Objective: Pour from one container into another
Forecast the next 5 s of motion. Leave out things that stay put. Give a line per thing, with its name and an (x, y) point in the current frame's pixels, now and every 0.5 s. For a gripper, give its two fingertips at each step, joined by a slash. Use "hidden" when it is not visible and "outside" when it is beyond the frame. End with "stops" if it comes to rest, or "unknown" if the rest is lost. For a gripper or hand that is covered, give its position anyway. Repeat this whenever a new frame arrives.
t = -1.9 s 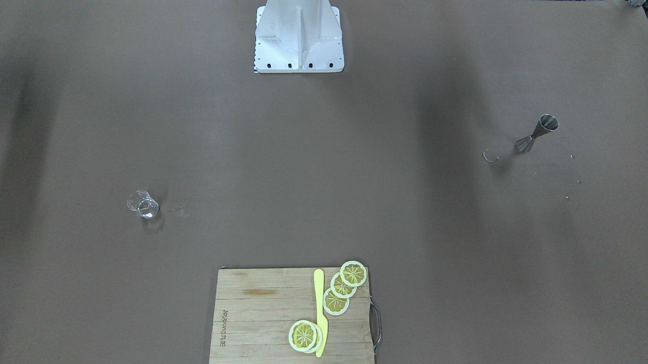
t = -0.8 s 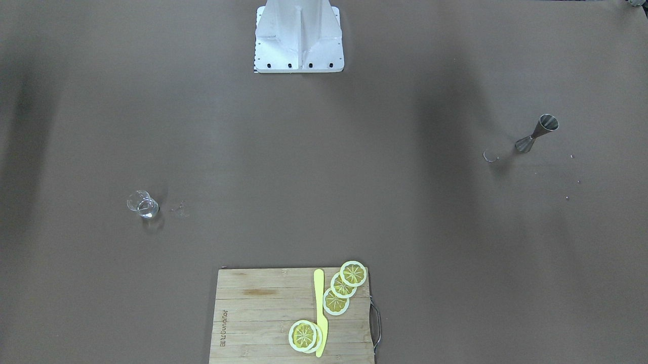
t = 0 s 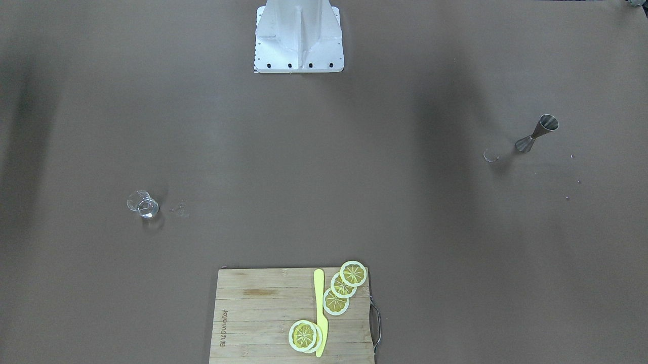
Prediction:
robot's left gripper: outside outside outside outside outside outside outside/(608, 121) (640, 119)/(597, 115) (639, 103)/(596, 98) (643, 101)/(602, 96) (641, 106)/(602, 104)
robot's right gripper: outside outside outside outside outside outside outside outside outside (15, 139)/outside (81, 146)/(42, 173)

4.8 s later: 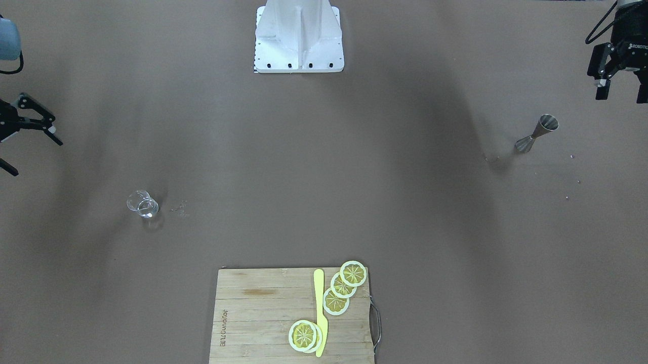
robot's left gripper: (642, 104)/(604, 101) (633, 110)/(595, 108) (622, 112)/(584, 109) (614, 115)/(576, 113) (592, 125)/(556, 122) (580, 133)/(545, 130) (572, 137)/(539, 134) (567, 137)/(534, 135) (560, 142)/(527, 140) stops
robot's right gripper: (64, 144)/(23, 171) (116, 157)/(79, 184) (136, 173)/(104, 200) (144, 180)/(113, 208) (148, 186)/(119, 214) (157, 191)/(127, 219) (158, 192)/(131, 217) (157, 192)/(133, 215) (160, 194)/(140, 213) stops

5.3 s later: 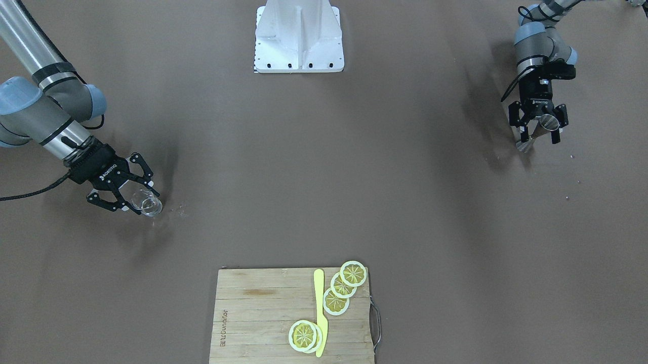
small clear glass cup: (147, 202) (118, 205) (90, 208) (61, 211) (75, 196) (90, 180) (95, 172) (100, 173) (127, 171) (140, 170) (137, 168)
steel double-cone jigger: (537, 133) (537, 131) (537, 129) (537, 127) (536, 113) (536, 98) (531, 89) (518, 89) (500, 93) (478, 104) (453, 125)
robot's left gripper: (556, 144)/(526, 142) (551, 145)/(525, 143) (541, 147)/(534, 146) (538, 145)/(532, 145) (540, 135)/(533, 134) (539, 118)/(531, 117) (533, 110)/(524, 109) (521, 112)/(512, 112) (507, 119)/(497, 119) (486, 130)/(476, 131) (464, 153)/(454, 155)
robot's right gripper: (159, 196)/(142, 211) (151, 197)/(134, 213) (111, 199)/(93, 217) (77, 201)/(57, 222) (77, 196)/(57, 220) (95, 171)/(73, 196) (119, 157)/(99, 181) (111, 162)/(92, 187) (147, 162)/(131, 186) (157, 158)/(141, 183) (153, 157)/(136, 182)

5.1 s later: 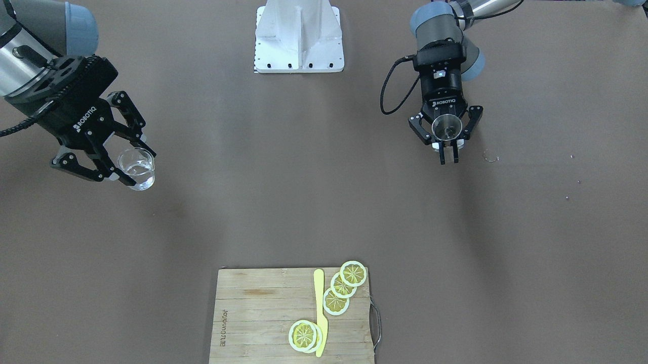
small clear glass cup: (137, 168) (138, 161) (142, 156) (146, 159) (148, 172) (150, 178) (149, 166) stops
steel double-cone jigger: (447, 130) (413, 172) (372, 207) (321, 221) (279, 202) (246, 187) (234, 183) (227, 181) (222, 180) (217, 181) (213, 181)
robot's left gripper: (456, 161)/(445, 163) (421, 199)/(411, 200) (386, 239)/(376, 240) (332, 254)/(322, 254) (285, 231)/(276, 232) (254, 211)/(246, 211) (241, 209)/(233, 210) (237, 207)/(229, 208) (232, 207)/(225, 208) (227, 207)/(219, 208) (223, 208)/(215, 209)
robot's right gripper: (153, 158)/(136, 182) (154, 153)/(137, 177) (159, 145)/(142, 169) (163, 147)/(145, 172) (162, 161)/(145, 188) (166, 167)/(150, 195) (165, 153)/(148, 181) stops

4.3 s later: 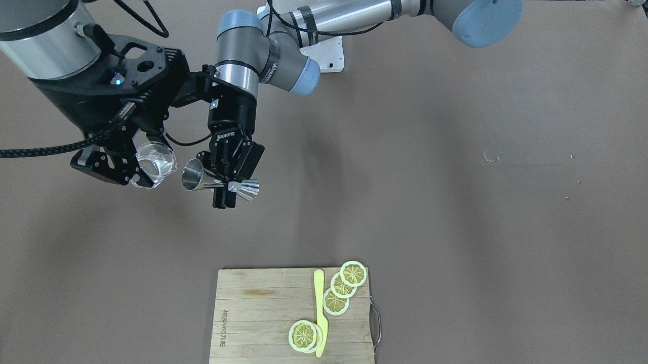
steel double-cone jigger: (219, 181) (215, 181) (211, 181) stops
robot's left gripper: (228, 207)/(221, 208) (224, 207)/(216, 208) (222, 208)/(215, 209) (216, 208)/(208, 209) stops
robot's right gripper: (168, 154)/(151, 183) (167, 154)/(151, 182) (164, 151)/(148, 180) (160, 150)/(146, 179) stops

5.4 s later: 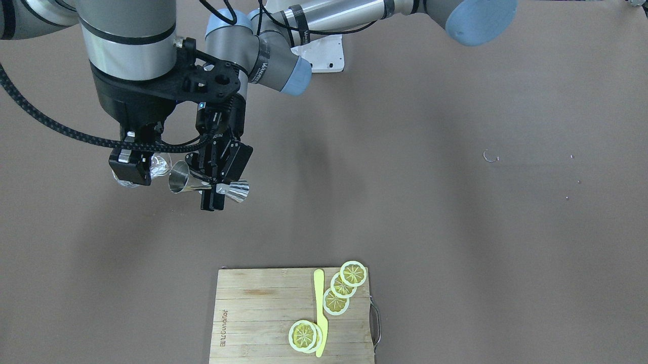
small clear glass cup: (142, 169) (143, 169) (144, 169) (145, 168) (145, 166) (147, 163) (149, 159) (129, 161) (86, 165) (51, 175) (33, 193)
steel double-cone jigger: (207, 183) (207, 183) (207, 184) (208, 184) (208, 184) (208, 184) (208, 184) (208, 184) (221, 185) (254, 186) (311, 188)
robot's left gripper: (216, 210)/(209, 211) (217, 210)/(209, 211) (217, 211)/(210, 212) (217, 211)/(210, 212) (217, 211)/(210, 212) (217, 211)/(210, 212) (217, 211)/(210, 212) (217, 211)/(209, 212) (225, 212)/(216, 213) (258, 217)/(249, 217) (315, 226)/(305, 227)
robot's right gripper: (155, 153)/(146, 181) (155, 154)/(147, 183) (159, 155)/(150, 183) (158, 153)/(150, 181) (157, 153)/(150, 181) (159, 152)/(152, 180) (162, 146)/(155, 174) (143, 148)/(132, 177) (103, 150)/(87, 180) (63, 163)/(41, 192) (50, 179)/(23, 202)

